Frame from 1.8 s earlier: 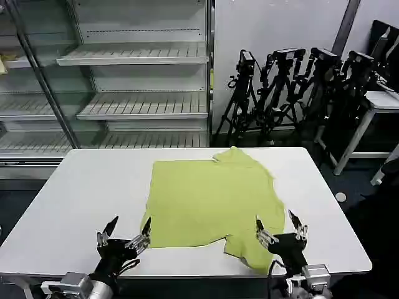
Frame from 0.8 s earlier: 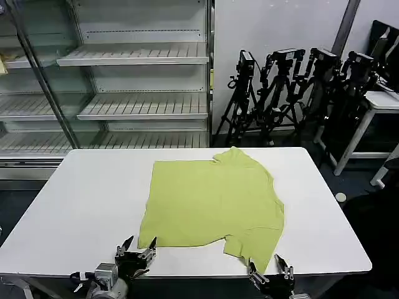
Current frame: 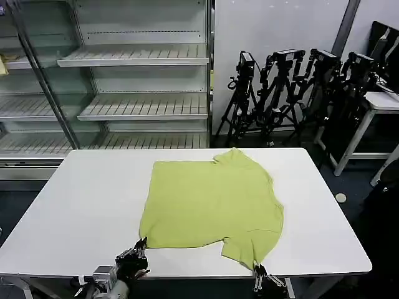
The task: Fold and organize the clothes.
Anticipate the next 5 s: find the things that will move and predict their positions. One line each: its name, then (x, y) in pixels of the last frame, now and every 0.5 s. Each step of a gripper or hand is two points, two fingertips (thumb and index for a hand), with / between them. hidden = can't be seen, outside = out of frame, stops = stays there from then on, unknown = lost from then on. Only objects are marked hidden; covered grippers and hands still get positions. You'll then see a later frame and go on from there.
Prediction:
lime green T-shirt: (215, 206) (213, 212) (213, 202) (213, 199) (213, 196) (213, 194) (213, 194) (213, 195) (214, 198) (216, 202) (212, 216)
robot's left gripper: (146, 246)/(146, 246) (137, 238)/(138, 238) (141, 221)/(141, 221) (145, 211)/(145, 211) (145, 206)/(146, 206) (135, 207)/(156, 206) (136, 214)/(157, 213) (148, 216)/(148, 215) (149, 219)/(149, 219) (145, 224)/(146, 224) (130, 241)/(147, 240)
robot's right gripper: (256, 262)/(256, 262) (264, 241)/(264, 241) (264, 214)/(264, 214) (258, 202)/(258, 202) (254, 198)/(254, 198) (243, 203)/(265, 199) (252, 212)/(274, 209) (271, 220)/(271, 220) (271, 222)/(271, 222) (275, 227)/(275, 227) (264, 246)/(289, 243)

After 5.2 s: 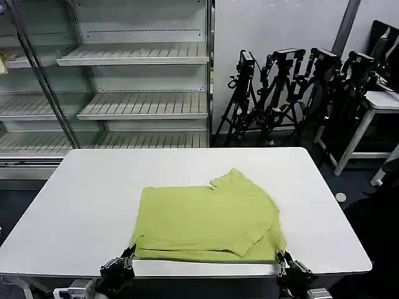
lime green T-shirt: (211, 222) (209, 224) (209, 224) (209, 224) (209, 224) (209, 224) (209, 224) (207, 225) (205, 225) (203, 226) (204, 230)
robot's left gripper: (121, 247)/(145, 247) (107, 238)/(132, 239) (115, 214)/(138, 215) (130, 194)/(151, 195) (144, 187)/(144, 187) (145, 188)/(145, 188) (147, 191)/(148, 191) (143, 183)/(144, 183) (138, 180)/(139, 180) (135, 189)/(136, 190) (136, 211)/(137, 211)
robot's right gripper: (265, 248)/(291, 244) (273, 229)/(299, 225) (258, 195)/(281, 192) (238, 171)/(258, 168) (235, 167)/(243, 166) (236, 173)/(236, 173) (235, 175)/(235, 175) (238, 166)/(238, 166) (244, 166)/(244, 166) (253, 183)/(253, 183) (261, 204)/(261, 204)

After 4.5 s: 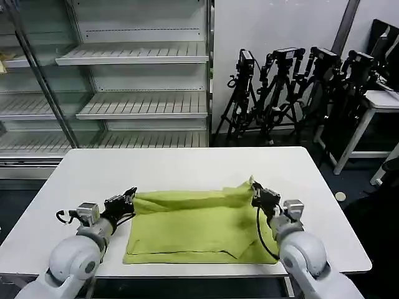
lime green T-shirt: (203, 226) (204, 230) (205, 234) (205, 237) (206, 237) (203, 237) (193, 237) (174, 235) (152, 231) (159, 231) (165, 232)
robot's left gripper: (135, 189)/(136, 190) (136, 211)/(137, 211) (129, 221)/(150, 224) (123, 224)/(146, 224) (142, 231)/(146, 231) (148, 235)/(150, 234) (133, 232)/(134, 231) (72, 216)/(74, 215) (96, 202)/(98, 201) (157, 207)/(158, 206) (181, 219)/(196, 213)
robot's right gripper: (253, 183)/(253, 183) (261, 204)/(261, 204) (249, 222)/(271, 220) (248, 225)/(271, 223) (251, 226)/(274, 224) (253, 226)/(277, 225) (257, 223)/(281, 222) (256, 220)/(280, 220) (260, 224)/(284, 223) (265, 227)/(290, 227) (263, 226)/(288, 226)

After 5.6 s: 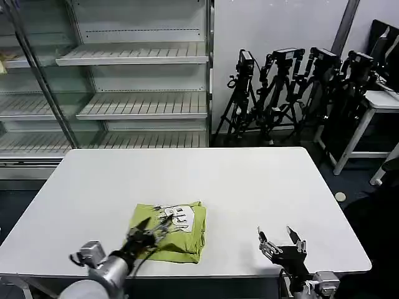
lime green T-shirt: (166, 232) (166, 232) (169, 233) (170, 233) (159, 232) (96, 216) (66, 207) (110, 211) (154, 209) (170, 201) (175, 202)
human hand: outside outside outside outside outside outside (383, 191)/(387, 196) (384, 187)/(388, 191) (385, 186)/(390, 193) (385, 193)/(392, 203) outside
robot's left gripper: (152, 218)/(171, 215) (126, 223)/(146, 220) (149, 223)/(150, 222) (154, 224)/(155, 224) (151, 225)/(152, 224) (75, 203)/(76, 203) (38, 177)/(40, 177) (134, 214)/(135, 215) (184, 214)/(185, 215) (192, 192)/(212, 196) (179, 182)/(200, 182)
robot's right gripper: (258, 224)/(282, 223) (257, 224)/(281, 223) (263, 225)/(288, 224) (265, 226)/(290, 225) (266, 223)/(292, 223) (258, 219)/(283, 218) (262, 215)/(287, 215) (272, 219)/(297, 220) (272, 220)/(298, 221) (272, 217)/(297, 218) (269, 211)/(295, 211)

